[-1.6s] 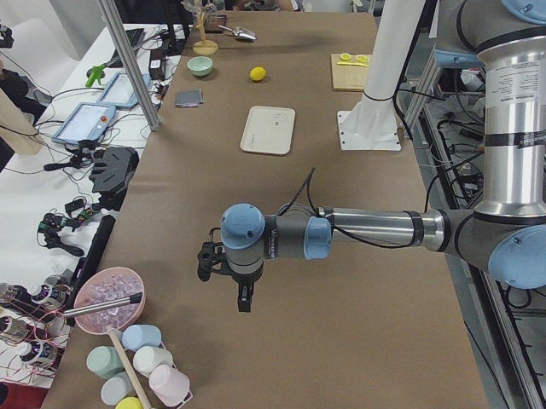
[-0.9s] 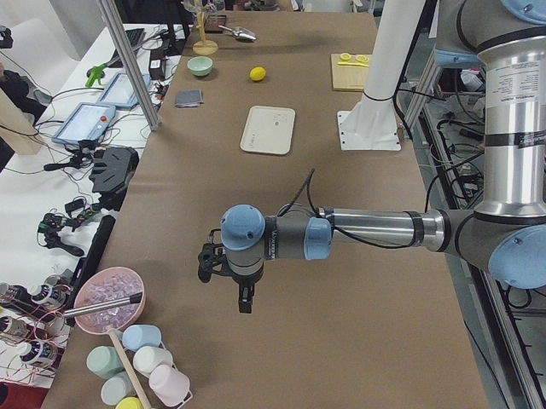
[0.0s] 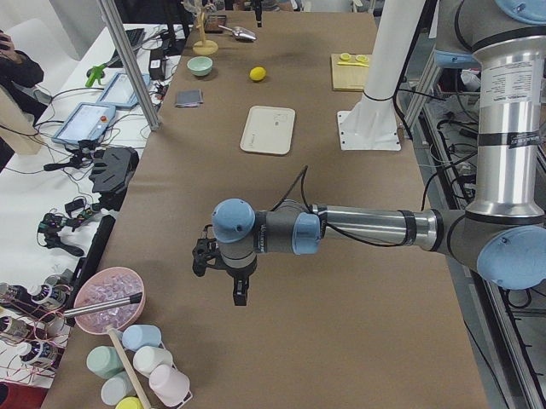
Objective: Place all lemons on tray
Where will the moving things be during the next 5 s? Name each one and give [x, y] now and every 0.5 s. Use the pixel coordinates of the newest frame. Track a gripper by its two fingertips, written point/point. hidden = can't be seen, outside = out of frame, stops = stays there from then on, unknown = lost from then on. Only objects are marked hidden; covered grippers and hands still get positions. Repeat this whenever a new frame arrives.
green lime: hidden hidden hidden [237, 229] [237, 229] [239, 228] [240, 228] [242, 214] [247, 187] [256, 147] hidden
left gripper: [240, 305]/[241, 299] [230, 281]/[231, 274] [219, 257]/[222, 250] [213, 239]/[216, 231] [216, 235]/[218, 227] [228, 235]/[231, 226] [233, 237]/[236, 226] [236, 224]/[240, 214] [242, 197]/[246, 188] [250, 157]/[255, 148] [259, 142]/[262, 134]
right gripper: [259, 26]/[258, 24] [260, 41]/[259, 38] [261, 55]/[260, 52] [260, 67]/[260, 63] [259, 71]/[258, 67] [258, 75]/[258, 70] [259, 77]/[258, 71] [258, 77]/[256, 71] [255, 76]/[252, 70] [251, 75]/[245, 70] [253, 80]/[245, 75]

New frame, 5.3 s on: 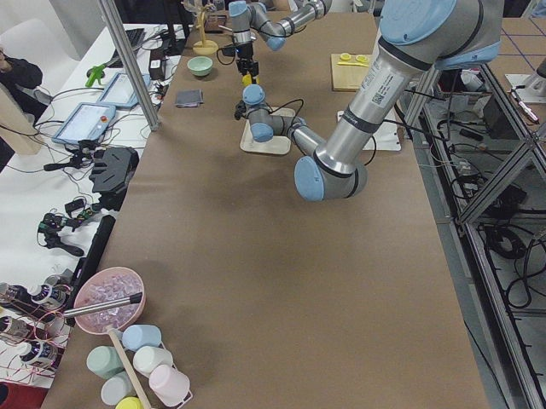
yellow lemon: [249, 80] hidden hidden hidden hidden hidden [264, 112] stops
left gripper: [264, 137]/[266, 129] [263, 139]/[266, 129] [261, 141]/[265, 130] [244, 155]/[252, 142] [227, 169]/[239, 154] [215, 193]/[229, 176] [231, 270]/[236, 258] [236, 290]/[238, 280] [237, 294]/[239, 285] [238, 298]/[240, 290] [238, 299]/[240, 292]
right gripper: [254, 83]/[245, 78] [259, 91]/[248, 87] [263, 99]/[251, 95] [263, 99]/[250, 95] [263, 99]/[248, 95] [262, 95]/[247, 90] [254, 67]/[245, 62] [253, 48]/[247, 44] [255, 31]/[250, 28] [256, 15]/[254, 13] outside

